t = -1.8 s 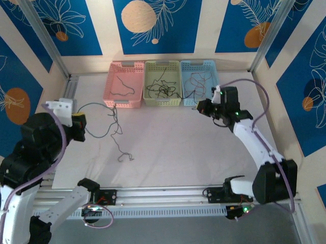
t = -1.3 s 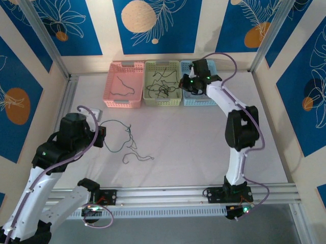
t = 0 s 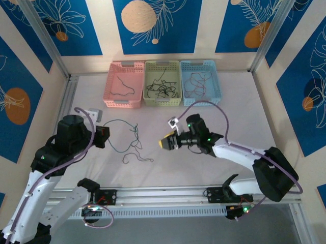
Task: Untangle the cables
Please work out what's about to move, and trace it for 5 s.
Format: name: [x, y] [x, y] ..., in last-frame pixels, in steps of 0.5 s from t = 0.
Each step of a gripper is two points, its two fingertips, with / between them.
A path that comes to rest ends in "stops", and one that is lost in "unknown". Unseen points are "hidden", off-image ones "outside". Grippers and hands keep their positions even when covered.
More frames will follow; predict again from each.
green cable: [122, 135] [120, 135] [119, 135] [114, 134] [80, 129] [85, 128] [97, 131] [102, 134] [103, 135] stops
thin black cable: [137, 152] [136, 152] [135, 152] [139, 149] [181, 135] [186, 130] [186, 88] [170, 73] [166, 65] [162, 63] [170, 70]
robot's left gripper: [109, 128]/[109, 128] [107, 128]/[107, 128] [106, 128]/[107, 128] [99, 127]/[100, 128] [65, 129]/[65, 129] [71, 127]/[71, 127] [84, 128]/[85, 128] [89, 130]/[90, 130] [90, 131]/[91, 131] stops
robot's right gripper: [159, 142]/[164, 138] [142, 158]/[146, 151] [139, 162]/[141, 155] [150, 151]/[150, 151] [189, 131]/[189, 131] [188, 120]/[188, 120] [177, 69]/[177, 69] [164, 47]/[164, 47] [158, 31]/[158, 31] [155, 28]/[155, 28] [160, 39]/[160, 39]

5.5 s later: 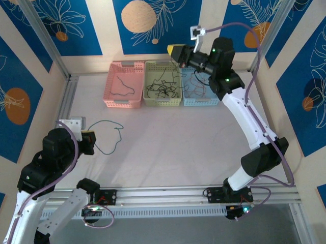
green cable: [106, 136] [106, 136] [106, 136] [107, 136] [108, 136] [113, 131] [119, 119] [121, 107] [123, 95] [124, 90] [124, 90]
thin black cable: [177, 77] [167, 71] [167, 70] [165, 75] [162, 81] [160, 86] stops
robot's left gripper: [93, 131]/[94, 131] [93, 131]/[94, 131] [93, 131]/[94, 132] [93, 132]/[94, 132] [94, 132]/[95, 132] [98, 129]/[99, 129] [112, 104]/[112, 104] [105, 77]/[106, 77] [100, 84]/[115, 78] [83, 121]/[102, 115] [93, 128]/[111, 127]
robot's right gripper: [168, 47]/[168, 47] [163, 49]/[164, 49] [154, 29]/[154, 29] [154, 52]/[154, 52] [157, 54]/[158, 54] [162, 74]/[168, 76] [176, 98]/[182, 99] [184, 130]/[191, 128] [189, 130]/[196, 128] [198, 121]/[207, 121] [212, 116]/[222, 117]

